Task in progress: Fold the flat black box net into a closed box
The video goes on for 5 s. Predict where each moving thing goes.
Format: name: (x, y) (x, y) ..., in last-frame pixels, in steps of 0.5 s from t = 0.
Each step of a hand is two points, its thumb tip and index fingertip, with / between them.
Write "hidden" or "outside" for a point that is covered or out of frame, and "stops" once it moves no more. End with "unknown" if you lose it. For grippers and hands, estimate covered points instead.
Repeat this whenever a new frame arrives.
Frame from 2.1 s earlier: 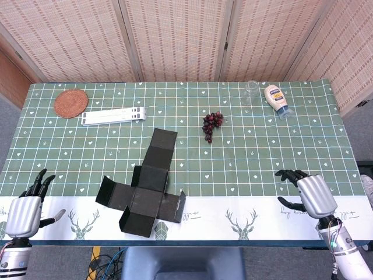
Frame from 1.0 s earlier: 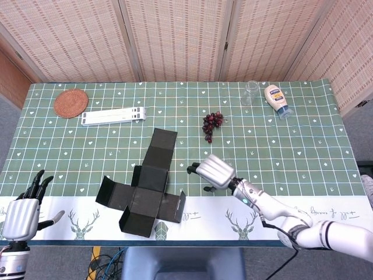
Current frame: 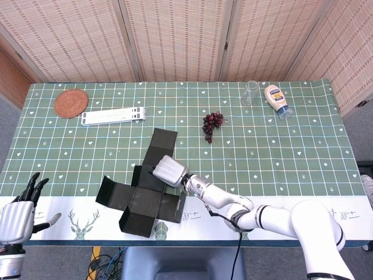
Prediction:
black cardboard box: (146, 187) (152, 181) (157, 180) stops
left robot hand: (61, 213)/(48, 178) (59, 215)/(47, 180) (61, 214)/(49, 179) (62, 214)/(50, 179) (62, 215)/(49, 180) (59, 216)/(46, 181) (58, 217)/(44, 181) (66, 211)/(56, 177) (80, 201)/(76, 169) (108, 195)/(111, 161) (122, 196)/(126, 159)
right robot hand: (165, 184)/(150, 171) (170, 184)/(157, 172) (180, 188)/(162, 167) (187, 184)/(166, 158) (188, 178)/(170, 156) (188, 178)/(170, 156) (186, 178)/(169, 156) (187, 180)/(169, 157) (189, 182)/(170, 156) stops

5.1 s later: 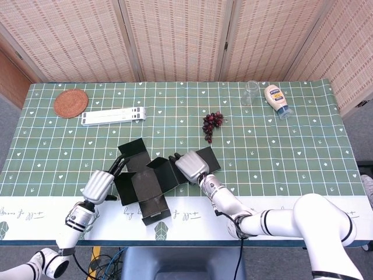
black cardboard box: (160, 180) (158, 178) (158, 179) (158, 180) (158, 181) (157, 182) (156, 181) (155, 179) (154, 175) (147, 169) (136, 160)
left robot hand: (124, 196)/(129, 159) (140, 197)/(131, 160) (144, 201)/(138, 163) (147, 203)/(143, 166) (149, 204)/(147, 168) (152, 205)/(148, 171) (154, 205)/(146, 172) (154, 205)/(145, 174) (152, 204)/(144, 174) (143, 201)/(135, 170) (129, 193)/(121, 164)
right robot hand: (189, 183)/(169, 157) (178, 182)/(158, 160) (170, 184)/(151, 165) (167, 186)/(148, 168) (164, 187)/(146, 171) (164, 188)/(148, 174) (164, 189)/(149, 177) (164, 189)/(145, 175) (169, 188)/(142, 168) (182, 181)/(154, 158) (194, 178)/(169, 151)

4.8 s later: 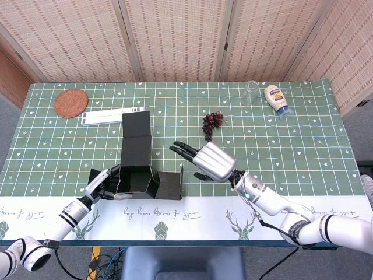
black cardboard box: (138, 163) (133, 156) (134, 157) (135, 163) (139, 171) (142, 177) (144, 178) (144, 178) (145, 177) (146, 177) (148, 178)
left robot hand: (132, 196)/(123, 166) (125, 189)/(118, 159) (125, 192)/(118, 160) (128, 198)/(122, 166) (133, 204)/(128, 171) (138, 209)/(134, 176) (140, 211)/(137, 177) (141, 211)/(138, 177) (142, 211)/(139, 177) stops
right robot hand: (195, 174)/(170, 148) (194, 183)/(169, 156) (180, 188)/(152, 161) (166, 192)/(139, 170) (161, 198)/(136, 179) (154, 203)/(131, 189) (152, 205)/(132, 195) (152, 206)/(134, 197) (153, 206)/(136, 199) (155, 206)/(140, 199) (156, 207)/(143, 201)

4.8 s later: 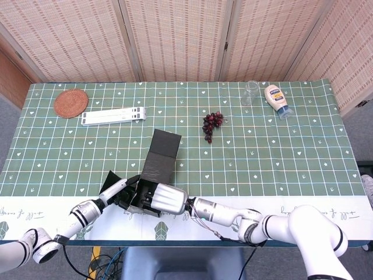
black cardboard box: (147, 178) (148, 178) (149, 177) (150, 176) (154, 176) (156, 176) (151, 175) (146, 174) stops
left robot hand: (144, 212)/(141, 176) (144, 212)/(142, 176) (145, 211)/(143, 175) (144, 209)/(144, 175) (142, 210)/(143, 172) (134, 208)/(134, 166) (127, 208)/(124, 164) (123, 209)/(120, 164) (125, 211)/(123, 166) (123, 212)/(121, 166) (120, 212)/(116, 166)
right robot hand: (156, 207)/(142, 201) (156, 208)/(145, 202) (157, 207)/(147, 201) (163, 206)/(143, 193) (177, 204)/(152, 184) (191, 204)/(170, 174) (185, 196)/(166, 162) (178, 192)/(163, 156) (179, 202)/(171, 165) (170, 206)/(167, 168) (163, 205)/(164, 168)

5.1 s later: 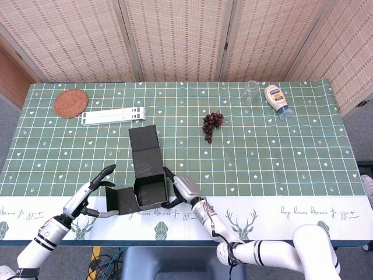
black cardboard box: (143, 174) (149, 167) (160, 157) (167, 157) (163, 161) (162, 163) (161, 165) (160, 166) (157, 168) (156, 171) (156, 173)
left robot hand: (119, 212)/(115, 166) (108, 203)/(101, 159) (97, 191)/(85, 150) (108, 189)/(94, 147) (121, 195)/(115, 150) (134, 192)/(131, 154) (141, 193)/(142, 159) (143, 195)/(147, 166) (145, 199)/(151, 174) (147, 206)/(155, 184) (149, 209)/(155, 187)
right robot hand: (162, 205)/(163, 168) (163, 199)/(169, 167) (172, 192)/(184, 161) (176, 196)/(190, 163) (174, 200)/(186, 166) (173, 202)/(182, 167) (171, 202)/(178, 168) (170, 202)/(176, 169) (169, 204)/(173, 170) (171, 206)/(171, 173) (172, 208)/(172, 175)

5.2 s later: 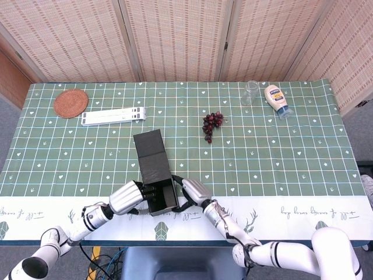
black cardboard box: (156, 174) (154, 176) (154, 176) (154, 177) (157, 173) (161, 168) (164, 164) (164, 167) stops
left robot hand: (150, 210)/(156, 188) (151, 213)/(157, 193) (152, 214)/(159, 195) (152, 215)/(159, 197) (152, 212)/(164, 192) (146, 206)/(158, 181) (136, 198)/(144, 169) (128, 196)/(123, 157) (128, 200)/(118, 158) (137, 209)/(129, 169) (149, 212)/(142, 174)
right robot hand: (173, 209)/(172, 176) (173, 211)/(170, 178) (173, 211)/(170, 178) (173, 212)/(170, 178) (174, 209)/(173, 175) (174, 205)/(177, 171) (174, 201)/(180, 167) (178, 205)/(179, 167) (190, 201)/(191, 160) (200, 182)/(204, 136) (203, 183)/(206, 137)

